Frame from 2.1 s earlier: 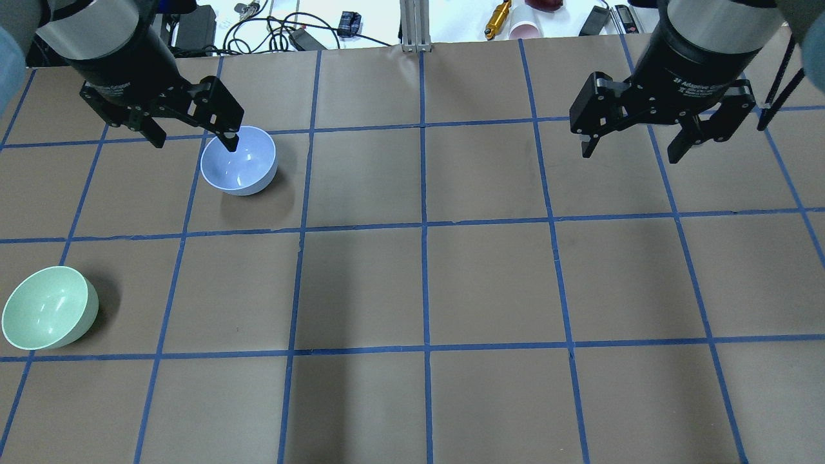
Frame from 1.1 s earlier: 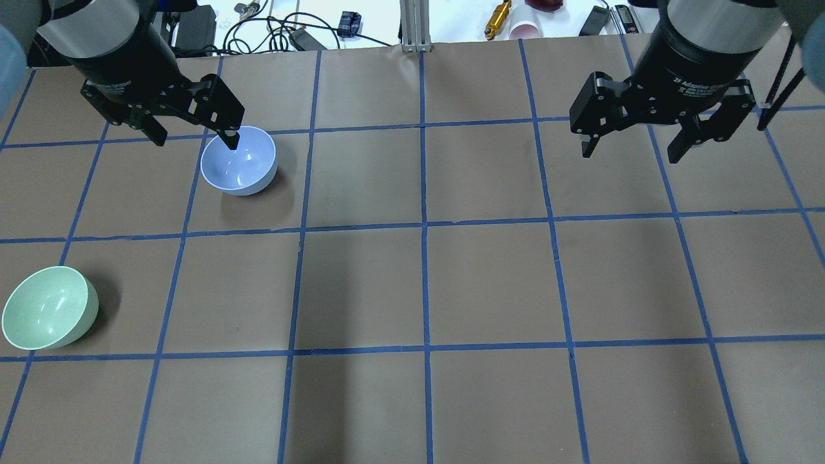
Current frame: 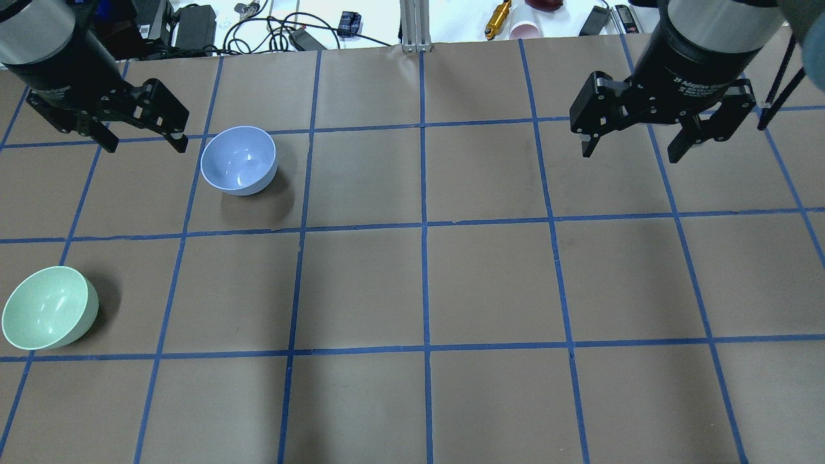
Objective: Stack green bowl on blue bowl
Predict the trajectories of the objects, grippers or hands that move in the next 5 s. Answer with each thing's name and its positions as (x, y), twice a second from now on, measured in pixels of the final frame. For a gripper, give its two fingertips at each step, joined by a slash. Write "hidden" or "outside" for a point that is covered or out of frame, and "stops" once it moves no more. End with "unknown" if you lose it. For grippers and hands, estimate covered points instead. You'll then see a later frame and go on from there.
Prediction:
left gripper: (112, 150)/(182, 151) (58, 181)/(125, 176) (8, 225)/(68, 218) (0, 264)/(39, 255) (0, 298)/(22, 287) (0, 311)/(30, 300) (0, 317)/(42, 307) (0, 322)/(48, 314) stops

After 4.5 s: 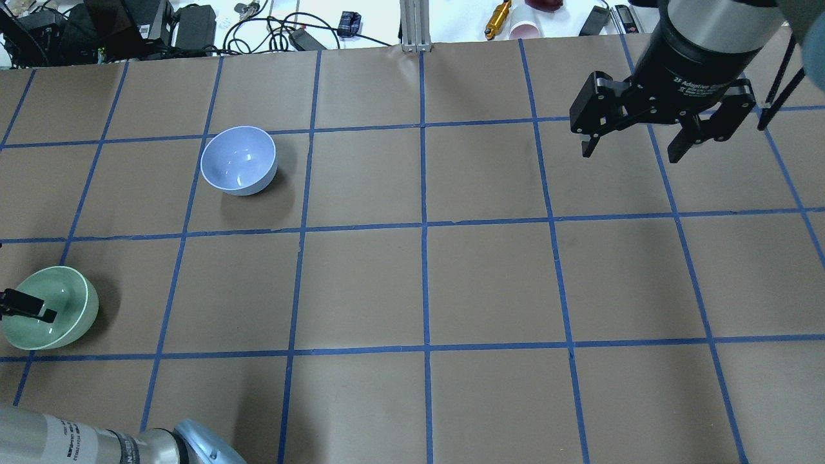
green bowl: (50, 308) (50, 309) (49, 310) (49, 310) (50, 309) (52, 292) (55, 260) (58, 228) (76, 185) (127, 142) (185, 118)
left gripper: (0, 325)/(54, 317) (6, 324)/(51, 319) (11, 324)/(47, 321) (15, 322)/(45, 320) (18, 320)/(43, 318) (21, 304)/(44, 302) (24, 274)/(48, 271) (28, 244)/(51, 241) (45, 203)/(68, 201) (92, 165)/(115, 162) (148, 144)/(169, 141)

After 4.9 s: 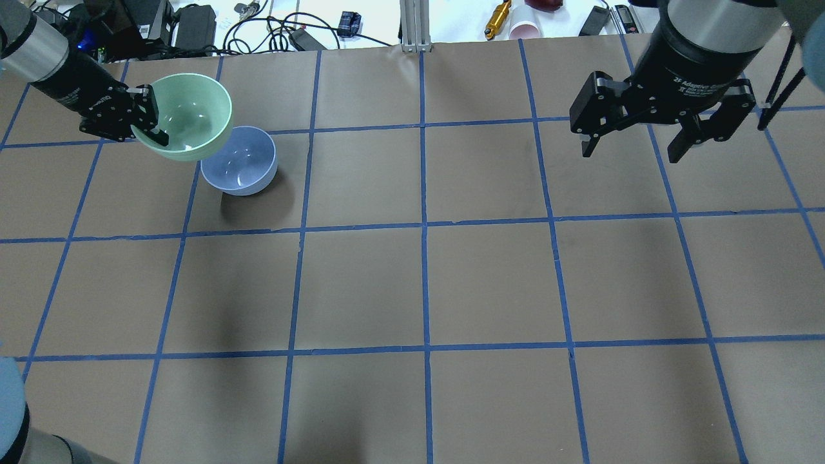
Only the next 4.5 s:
green bowl: (183, 117) (193, 122) (204, 128) (219, 134) (226, 136) (231, 145) (235, 154) stops
left gripper: (146, 143)/(168, 140) (157, 147)/(177, 145) (167, 150)/(187, 149) (184, 154)/(202, 154) (191, 156)/(208, 156) (184, 153)/(211, 149) (169, 146)/(218, 132) (169, 136)/(232, 125) (164, 149)/(236, 143) (155, 150)/(230, 145)

